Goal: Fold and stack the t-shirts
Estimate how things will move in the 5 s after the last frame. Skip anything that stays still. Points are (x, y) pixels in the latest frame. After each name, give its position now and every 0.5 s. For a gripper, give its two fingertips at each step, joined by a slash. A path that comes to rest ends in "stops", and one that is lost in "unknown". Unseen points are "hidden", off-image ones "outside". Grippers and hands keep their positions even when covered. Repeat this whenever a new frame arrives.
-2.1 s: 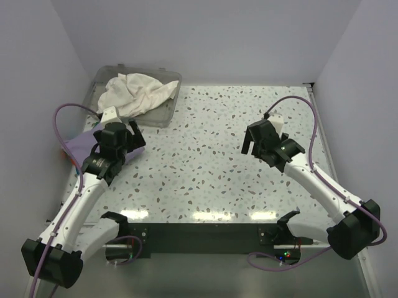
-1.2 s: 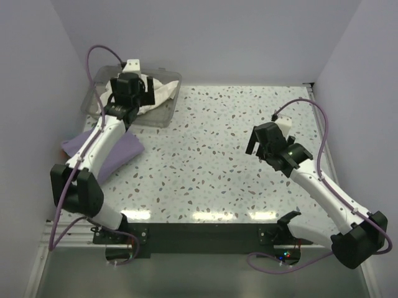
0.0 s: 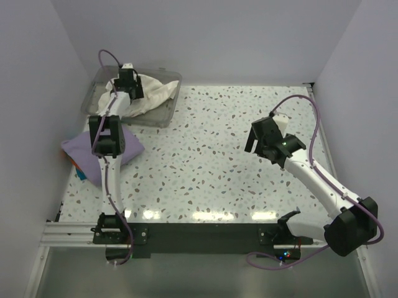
white t-shirt with red print: (136, 94) (135, 89) (144, 80) (196, 113) (208, 162) (208, 162) (209, 161) (218, 157) (226, 151) (224, 148) (224, 148)
robot's left gripper: (125, 96)/(138, 94) (127, 86)/(127, 86) (130, 51)/(130, 51) (178, 75)/(180, 76) (163, 136)/(179, 136) (161, 181)/(177, 179) (176, 179)/(179, 178) (189, 156)/(190, 156) (205, 118)/(205, 118) (192, 111)/(203, 111) (183, 140)/(196, 140)
robot's right gripper: (252, 147)/(273, 153) (252, 147)/(274, 153) (256, 144)/(278, 152) (272, 139)/(294, 150) (258, 162)/(279, 171) (241, 160)/(259, 166) (232, 156)/(241, 159) (243, 162)/(243, 162) (233, 174)/(233, 174) (230, 168)/(243, 169) (240, 175)/(254, 176)

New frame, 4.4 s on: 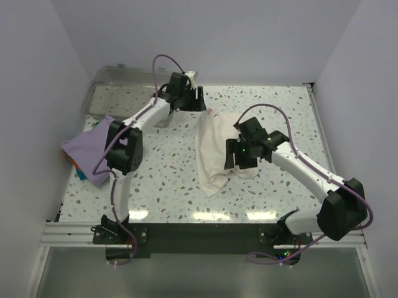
robot's left gripper: (195, 108)/(206, 107) (183, 138)/(196, 138) (189, 150)/(199, 150) (193, 150)/(200, 151) (198, 150)/(198, 150) (186, 142)/(186, 142) (177, 139)/(187, 140) (171, 178)/(179, 179) (176, 184)/(185, 185) (179, 183)/(185, 184) (179, 177)/(179, 177)
robot's right gripper: (225, 168)/(239, 168) (240, 175)/(255, 177) (240, 173)/(255, 174) (241, 172)/(255, 174) (245, 172)/(251, 173) (268, 151)/(268, 151) (268, 157)/(284, 161) (263, 162)/(278, 167) stops

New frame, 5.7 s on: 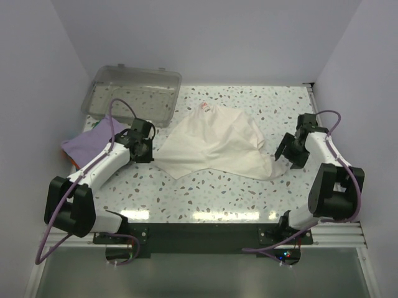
white t-shirt with red print: (218, 143) (218, 143) (218, 143) (218, 144) (223, 137) (231, 117) (236, 105) (242, 110) (243, 89) (249, 103) (255, 133)
robot's left gripper: (148, 161)/(148, 161) (148, 162)/(148, 162) (148, 163)/(148, 163) (149, 163)/(149, 163) (155, 158)/(155, 158) (169, 73)/(169, 73) (155, 40)/(155, 40) (172, 48)/(172, 48) (158, 24)/(158, 24) outside (181, 39)/(181, 39)
robot's right gripper: (277, 160)/(290, 168) (279, 169)/(288, 175) (285, 172)/(290, 176) (283, 171)/(287, 175) (286, 165)/(286, 165) (316, 95)/(316, 95) (346, 69)/(346, 69) (334, 74)/(334, 74) (364, 48)/(364, 48) outside (355, 71)/(355, 71)

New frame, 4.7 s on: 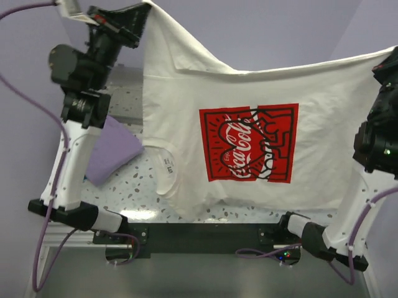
white t-shirt with red print: (255, 132) (255, 133) (246, 74) (254, 114) (252, 175) (251, 171) (251, 171) (250, 163) (250, 149) (250, 142) (250, 142)
robot's left gripper: (145, 0)/(145, 0) (180, 40)/(180, 40) (129, 11)/(129, 11) outside (190, 95)/(201, 90) (208, 115)/(221, 114) (204, 152)/(217, 151) (203, 139)/(215, 136) (202, 118)/(213, 115) (194, 115)/(207, 112) (185, 135)/(199, 134)
robot's right gripper: outside (356, 72)/(356, 72) outside outside (322, 109)/(341, 122) (309, 130)/(328, 145) (288, 155)/(305, 169) (284, 157)/(299, 168) (277, 135)/(293, 145) (275, 125)/(292, 135) (272, 150)/(290, 161)

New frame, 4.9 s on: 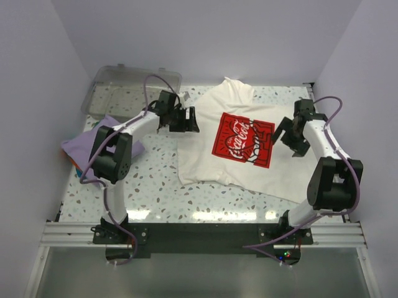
robot's left gripper: (185, 131)/(199, 130) (186, 141)/(201, 138) (190, 129)/(204, 128) (175, 142)/(190, 142) (176, 167)/(190, 167) (187, 168)/(187, 168) (186, 139)/(187, 139) (183, 129)/(186, 128) (163, 166)/(176, 168) (170, 181)/(183, 184) (184, 180)/(184, 180)
robot's right gripper: (274, 144)/(292, 155) (268, 161)/(286, 171) (269, 152)/(286, 162) (268, 145)/(285, 155) (266, 150)/(283, 160) (266, 155)/(283, 165) stops

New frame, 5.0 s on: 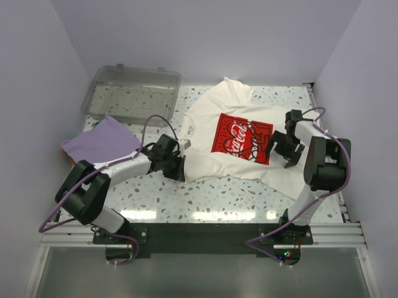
robot's left gripper: (184, 180)/(184, 180) (183, 179)/(186, 179) (169, 172)/(177, 168) (172, 186)/(183, 184) (177, 184)/(187, 182) (189, 168)/(189, 168) (186, 167)/(186, 167) (178, 152)/(181, 151) (163, 155)/(172, 153) (165, 168)/(173, 167) (169, 168)/(171, 168)

